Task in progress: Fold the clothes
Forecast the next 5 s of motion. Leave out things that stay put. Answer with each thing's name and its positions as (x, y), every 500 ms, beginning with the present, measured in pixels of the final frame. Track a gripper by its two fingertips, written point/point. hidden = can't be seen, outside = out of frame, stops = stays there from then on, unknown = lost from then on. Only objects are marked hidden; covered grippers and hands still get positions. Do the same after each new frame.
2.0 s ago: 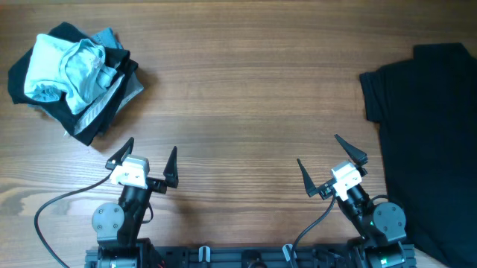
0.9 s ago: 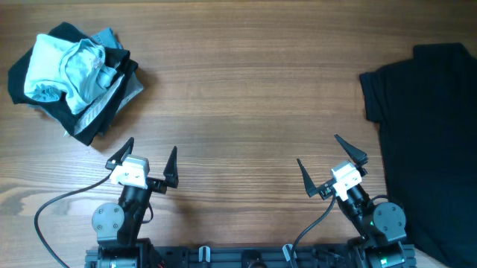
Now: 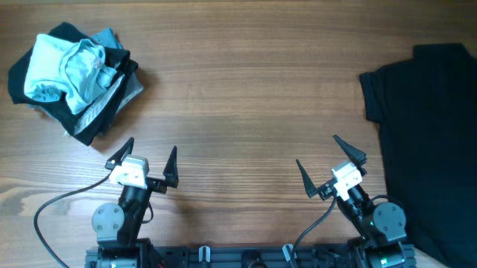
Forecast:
black t-shirt: (437, 149) (437, 149) (437, 149) (437, 149) (420, 146) (399, 141) (329, 130) (329, 130) (329, 130) (271, 134) (276, 134)
robot's left gripper: (134, 139)/(174, 147) (131, 142)/(170, 145) (132, 122)/(170, 120) (137, 123)/(174, 121) (137, 120)/(174, 119) (135, 111)/(173, 110) (132, 96)/(164, 96) (218, 96)/(218, 96) (206, 117)/(206, 117) (154, 130)/(155, 130) (165, 103)/(174, 102)
robot's right gripper: (297, 161)/(333, 138) (302, 158)/(340, 136) (277, 132)/(308, 122) (368, 65)/(397, 81) (362, 87)/(379, 95) (291, 87)/(291, 87) (206, 118)/(227, 111) (333, 93)/(359, 107) (347, 100)/(377, 119) (354, 124)/(382, 146) (390, 152)/(392, 154)

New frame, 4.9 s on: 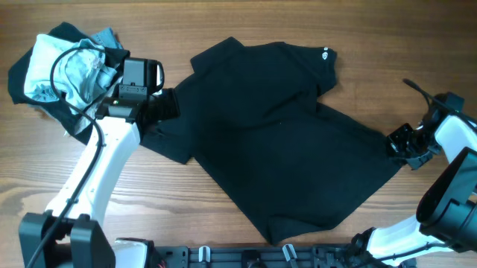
black t-shirt: (271, 134) (297, 134) (302, 134) (290, 134) (264, 134) (267, 134) (310, 134) (310, 134) (300, 132) (272, 131) (265, 129)
robot's left gripper: (163, 104)/(172, 102) (173, 105)/(189, 103) (194, 89)/(204, 90) (197, 118)/(197, 118) (154, 139)/(154, 139) (150, 121)/(167, 115) (157, 107)/(175, 102) (204, 88)/(211, 89) (195, 107)/(195, 107) (161, 114)/(171, 112) (148, 99)/(176, 92)
robot's right gripper: (390, 152)/(392, 155) (434, 134)/(434, 134) (439, 73)/(449, 92) (399, 84)/(412, 102) (383, 107)/(401, 128) (375, 143)/(379, 148) (434, 132)/(438, 138) (436, 82)/(447, 101) (397, 82)/(414, 99) (364, 127)/(368, 131) (408, 137)/(408, 137)

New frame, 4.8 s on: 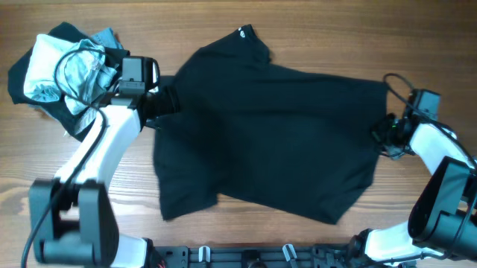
black t-shirt: (264, 130) (268, 129) (271, 129) (290, 130) (310, 131) (310, 131) (308, 131) (272, 119) (259, 114) stops
robot's left gripper: (150, 106)/(177, 100) (171, 82)/(177, 81) (177, 94)/(190, 94) (176, 95)/(191, 96) (175, 89)/(194, 90) (210, 86)/(226, 90) (217, 92)/(217, 92) (157, 66)/(177, 62) (150, 79)/(178, 73) (162, 127)/(183, 122) (168, 145)/(189, 139)
robot's right gripper: (380, 136)/(380, 136) (412, 102)/(420, 117) (359, 149)/(377, 172) (379, 158)/(379, 159) (424, 118)/(441, 144) (397, 112)/(414, 136) (380, 115)/(402, 136) (384, 116)/(407, 137) (334, 156)/(352, 167) (328, 171)/(341, 179) (332, 164)/(348, 177)

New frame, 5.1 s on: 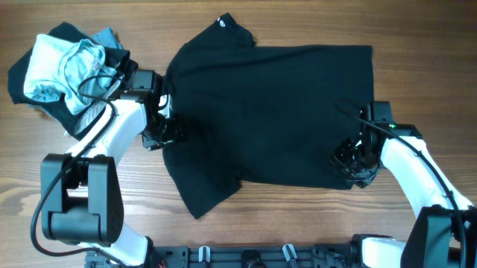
robot's left gripper: (169, 144)/(189, 139) (169, 144)/(189, 138) (168, 144)/(189, 138) (164, 153)/(190, 145) (173, 178)/(190, 172) (175, 156)/(193, 153) (175, 204)/(202, 192) (194, 205)/(202, 200) (177, 192)/(177, 192) (169, 190)/(170, 189) (169, 189)/(169, 189)
robot's right gripper: (332, 162)/(348, 176) (336, 169)/(340, 172) (371, 176)/(371, 177) (382, 171)/(394, 196) (371, 146)/(385, 168) (372, 143)/(386, 165) (372, 142)/(386, 164) (371, 145)/(385, 168) (365, 168)/(378, 192) (359, 167)/(369, 187) (347, 181)/(352, 190)

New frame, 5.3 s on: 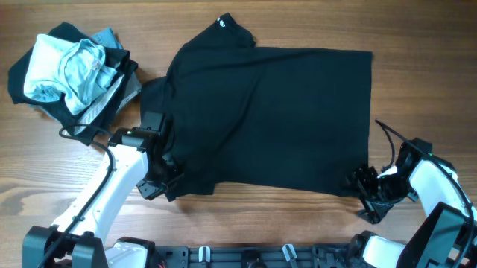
black t-shirt: (260, 114) (260, 114) (261, 104) (262, 94) (262, 94) (261, 95) (261, 95) (260, 95) (260, 97) (263, 111) (267, 121)
robot's left gripper: (169, 189)/(169, 189) (169, 188)/(169, 188) (168, 167)/(168, 167) (179, 123)/(179, 123) (163, 126)/(189, 118) (162, 153)/(185, 147) (165, 147)/(180, 144) (146, 142)/(169, 131) (164, 141)/(165, 141) (164, 157)/(164, 157) (154, 129)/(172, 121)
robot's right gripper: (339, 184)/(355, 211) (357, 190)/(358, 191) (369, 159)/(370, 159) (378, 121)/(378, 122) (371, 110)/(385, 132) (359, 141)/(376, 164) (355, 140)/(372, 162) (354, 140)/(371, 162) (349, 151)/(363, 167) (388, 167)/(388, 168) (397, 114)/(410, 132)

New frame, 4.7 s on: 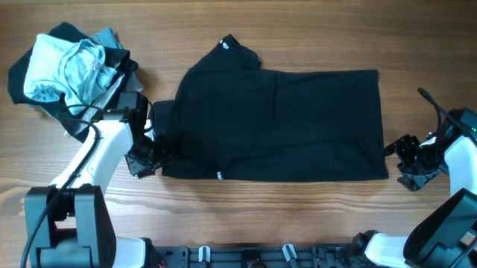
black t-shirt: (267, 121) (267, 121) (267, 121) (267, 121) (267, 123) (267, 125) (267, 134) stops
robot's left gripper: (156, 172)/(173, 164) (164, 62)/(190, 59) (206, 56)/(230, 61) (216, 59)/(216, 59) (210, 63)/(210, 63) (207, 80)/(207, 80) (200, 102)/(202, 102) (193, 72)/(215, 74) (199, 78)/(208, 79) (185, 80)/(210, 80) (205, 84)/(206, 84)
robot's right gripper: (385, 155)/(400, 178) (389, 90)/(402, 104) (362, 93)/(380, 104) (370, 86)/(388, 96) (372, 71)/(390, 80) (364, 70)/(369, 72) (383, 85)/(384, 85) (383, 99)/(384, 100) stops

